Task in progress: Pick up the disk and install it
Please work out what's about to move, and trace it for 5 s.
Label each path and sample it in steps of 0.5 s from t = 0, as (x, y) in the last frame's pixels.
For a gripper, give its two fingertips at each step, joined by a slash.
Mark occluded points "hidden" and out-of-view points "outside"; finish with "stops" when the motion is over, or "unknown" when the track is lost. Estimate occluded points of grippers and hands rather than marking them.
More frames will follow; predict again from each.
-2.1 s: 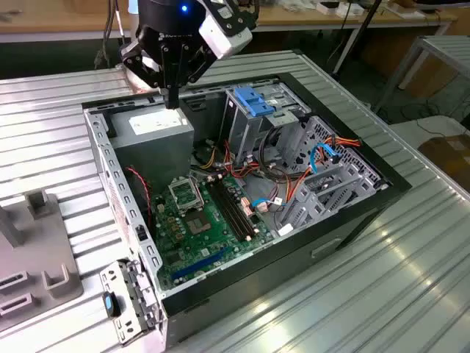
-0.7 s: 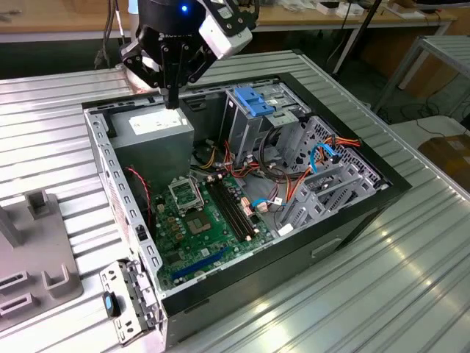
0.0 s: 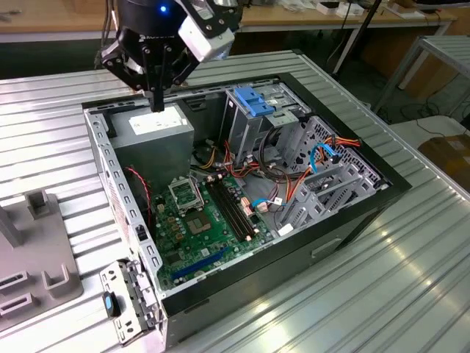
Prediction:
gripper: (164, 107)/(163, 107) (137, 113)/(136, 113) (118, 116)/(118, 116) (100, 120)/(99, 120) (77, 124)/(76, 124) (55, 127)/(55, 127) (37, 130)/(37, 130) (12, 131)/(11, 131) outside outside outside

